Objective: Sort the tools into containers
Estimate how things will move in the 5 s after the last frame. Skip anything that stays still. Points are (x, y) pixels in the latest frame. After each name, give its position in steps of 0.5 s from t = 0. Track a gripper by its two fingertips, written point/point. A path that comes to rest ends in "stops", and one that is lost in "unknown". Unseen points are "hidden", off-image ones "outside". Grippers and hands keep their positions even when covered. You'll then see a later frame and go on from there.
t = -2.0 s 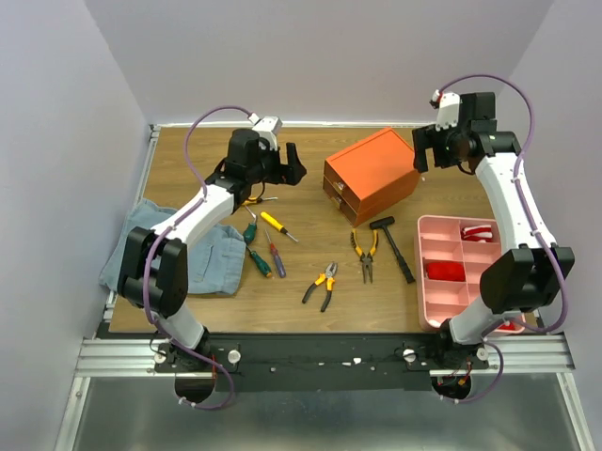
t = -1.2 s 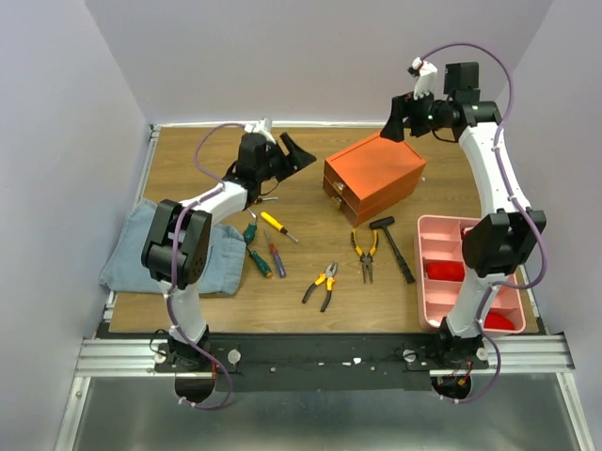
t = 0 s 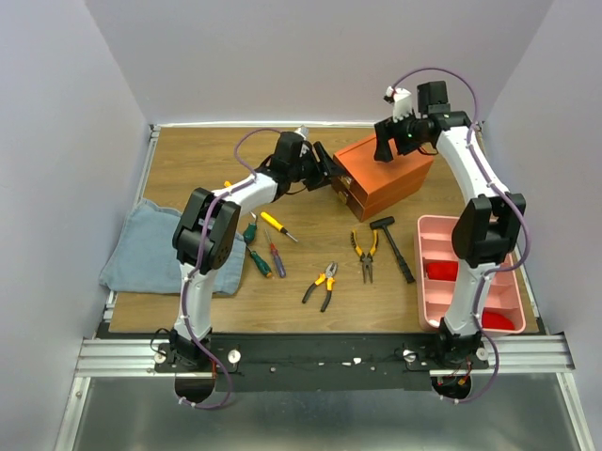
clear plastic drawer: (373, 173) (373, 173) (373, 173) (373, 173) (365, 179) (346, 189) (334, 192) stops
robot's left gripper: (332, 181)/(344, 173) (322, 177)/(339, 169) (327, 181)/(345, 174) (331, 184)/(351, 179) (317, 189)/(339, 185) (291, 199)/(316, 199) (266, 175)/(291, 184) (253, 190)/(258, 205) (253, 187)/(255, 196) (250, 187)/(254, 197) (252, 202)/(253, 206)
robot's right gripper: (376, 156)/(396, 146) (379, 146)/(403, 134) (380, 144)/(405, 132) (380, 142)/(406, 130) (382, 140)/(407, 126) (383, 139)/(409, 124) (386, 141)/(411, 125) (388, 148)/(413, 131) (388, 153)/(413, 135) stops

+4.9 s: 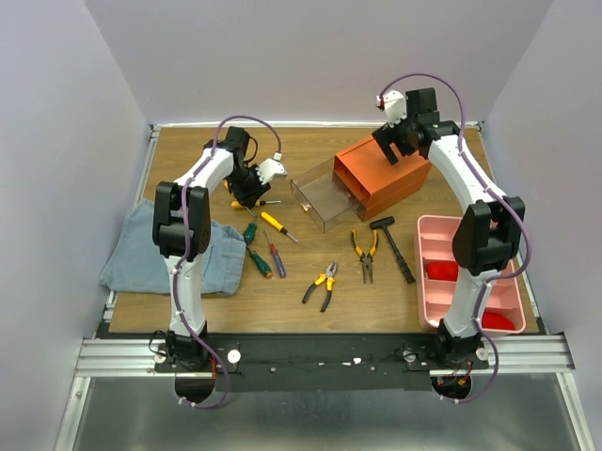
yellow screwdriver: (255, 203) (256, 201) (257, 199) (270, 168) (314, 181) (337, 204) (342, 214) stops
orange-yellow long-shaft screwdriver: (240, 199) (240, 199) (240, 199) (240, 199) (240, 199) (240, 199) (240, 199) (240, 199) (234, 201) (274, 140) (299, 162)
robot's left gripper: (251, 201)/(253, 207) (253, 202)/(254, 203) (255, 201)/(256, 203) (271, 149)/(272, 150) (326, 184)/(327, 185) (301, 154)/(315, 159) (232, 164)/(246, 162) (223, 189)/(235, 187) (235, 190)/(235, 190) (278, 119)/(278, 119) (330, 144)/(330, 144)

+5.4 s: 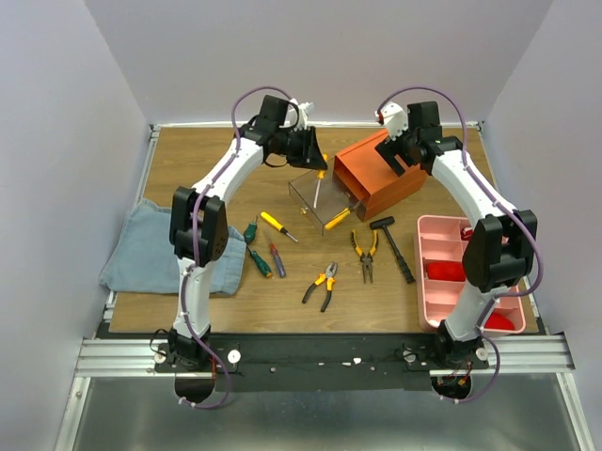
orange-yellow long-shaft screwdriver: (320, 180) (336, 199) (336, 199) (336, 199) (336, 199) (336, 199) (341, 203) stops
stubby green screwdriver: (250, 230) (250, 230) (250, 230) (250, 230) (256, 202) (302, 173) (320, 182) (316, 190) stops
long green screwdriver: (259, 260) (259, 260) (259, 260) (259, 260) (259, 260) (259, 260) (259, 260) (259, 260) (259, 260) (262, 252) (259, 219)
robot's left gripper: (321, 167)/(327, 167) (283, 143)/(297, 146) (249, 196)/(262, 202) (244, 216)/(261, 220) (252, 219)/(256, 220) (302, 149)/(307, 151) (322, 181)/(331, 186) (253, 180)/(271, 184) (249, 251)/(265, 253) (254, 261)/(268, 261) (263, 229)/(266, 229)

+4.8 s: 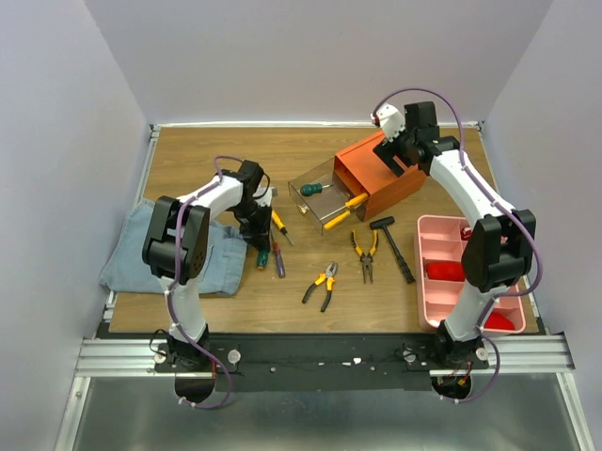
long green screwdriver: (263, 248) (253, 185) (330, 179) (325, 198) stops
blue and red screwdriver: (277, 254) (277, 254) (277, 254) (277, 254) (277, 254) (272, 250) (254, 238) (320, 154) (325, 189) (340, 205) (340, 205)
robot's left gripper: (266, 250)/(268, 250) (257, 188)/(260, 188) (330, 181)/(332, 182) (304, 169)/(316, 170) (263, 237)/(278, 238) (268, 247)/(282, 247) (259, 229)/(259, 229) (322, 133)/(322, 133) (324, 174)/(334, 175) (271, 143)/(285, 142) (267, 206)/(283, 202)

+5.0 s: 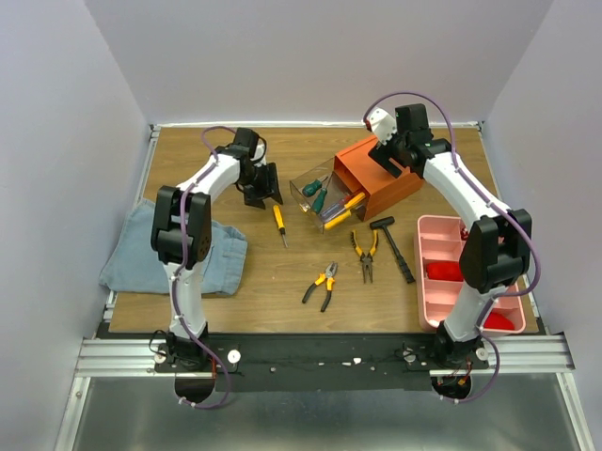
clear plastic drawer: (328, 195) (328, 195) (328, 195) (328, 195) (328, 195) (328, 195) (328, 194) (332, 194) (342, 189) (349, 182) (349, 181)
yellow screwdriver: (341, 216) (341, 216) (341, 216) (341, 216) (341, 216) (341, 216) (342, 216) (346, 216) (353, 213) (355, 204) (356, 204)
orange-yellow long-shaft screwdriver: (344, 208) (344, 208) (344, 208) (344, 208) (344, 208) (344, 208) (344, 208) (348, 208) (354, 204) (355, 197) (356, 196)
stubby green screwdriver: (315, 186) (315, 186) (315, 186) (315, 186) (315, 186) (315, 186) (315, 186) (317, 187) (323, 183) (328, 174) (328, 173)
long green screwdriver: (322, 195) (322, 195) (322, 195) (322, 195) (322, 195) (322, 195) (322, 195) (324, 195) (334, 190) (339, 180) (340, 179)
blue and red screwdriver: (340, 205) (340, 205) (340, 205) (340, 205) (340, 205) (340, 205) (340, 205) (342, 205) (348, 201) (349, 193) (349, 193)
yellow screwdriver with black collar: (280, 225) (276, 226) (278, 207) (315, 147) (323, 181) (337, 196) (337, 196) (338, 196) (344, 193) (347, 187) (347, 186)
robot's left gripper: (266, 206)/(282, 202) (269, 215)/(281, 213) (259, 192)/(259, 192) (312, 123)/(312, 123) (322, 168)/(331, 167) (291, 130)/(301, 130) (278, 198)/(278, 198) (302, 205)/(302, 205) (324, 193)/(324, 193) (342, 180)/(342, 180) (340, 170)/(340, 170)
robot's right gripper: (393, 165)/(413, 140) (393, 165)/(413, 140) (393, 165)/(413, 140) (392, 164)/(412, 139) (392, 164)/(412, 139) (392, 163)/(414, 140) (455, 125)/(455, 125) (433, 140)/(433, 140) (421, 156)/(421, 156) (415, 167)/(415, 167) (425, 164)/(425, 164)

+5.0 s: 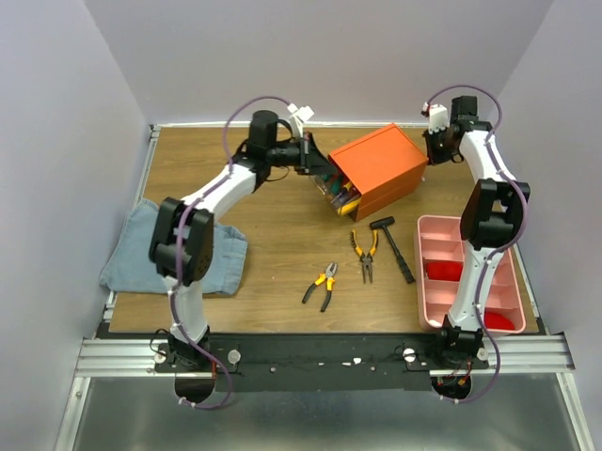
clear plastic drawer: (349, 181) (349, 181) (354, 179) (366, 172) stops
clear plastic drawer: hidden hidden hidden (365, 186) (365, 186) (365, 186) (365, 186) (343, 195) (324, 199) stops
yellow screwdriver: (356, 204) (356, 204) (359, 201) (367, 195) hidden hidden hidden hidden hidden hidden hidden
robot's left gripper: (336, 170)/(336, 170) (304, 194)/(304, 194) (320, 189)/(320, 189) (344, 176)/(344, 176) (311, 175)/(322, 172) (326, 205)/(339, 200) (329, 204)/(340, 197) (304, 211)/(314, 207) (276, 208)/(294, 207) (304, 254)/(320, 265) (308, 270)/(321, 282)
robot's right gripper: (428, 161)/(428, 161) (419, 133)/(419, 133) (389, 157)/(389, 157) (385, 157)/(385, 157) (385, 157)/(385, 157) (385, 157)/(385, 157) (385, 158)/(385, 158) (385, 158)/(385, 158) stops

